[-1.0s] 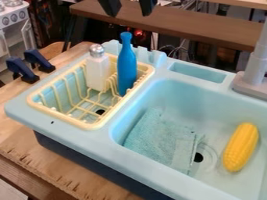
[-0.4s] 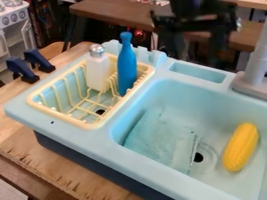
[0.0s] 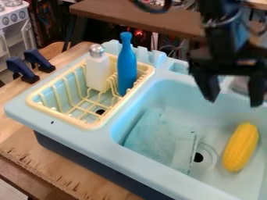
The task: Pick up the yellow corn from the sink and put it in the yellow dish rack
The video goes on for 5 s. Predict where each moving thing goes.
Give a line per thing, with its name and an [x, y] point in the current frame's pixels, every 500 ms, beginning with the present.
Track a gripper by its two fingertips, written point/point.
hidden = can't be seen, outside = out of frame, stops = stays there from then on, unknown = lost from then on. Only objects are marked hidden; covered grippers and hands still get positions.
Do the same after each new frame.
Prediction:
yellow corn: [241, 147] [241, 147] [242, 148] [243, 149] [247, 146] [247, 129] [239, 105] [179, 73] [114, 76] [101, 82] [86, 76]
black robot gripper: [212, 101]/[256, 106] [218, 133]/[257, 140] [226, 145]/[264, 154] [225, 151]/[260, 159] [231, 148]/[262, 158] [230, 132]/[263, 142] [219, 109]/[258, 119] [161, 79]/[198, 86] [98, 82]/[133, 87] [87, 89]/[120, 92] [73, 83]/[104, 83]

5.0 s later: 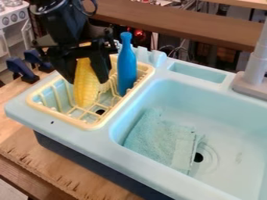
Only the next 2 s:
yellow corn: [86, 76] [87, 86] [82, 94] [82, 98] [82, 103]
black robot gripper: [73, 83]/[104, 83] [74, 93]/[104, 92] [68, 101]/[97, 100] [65, 107]/[96, 104] [63, 112]/[95, 109]

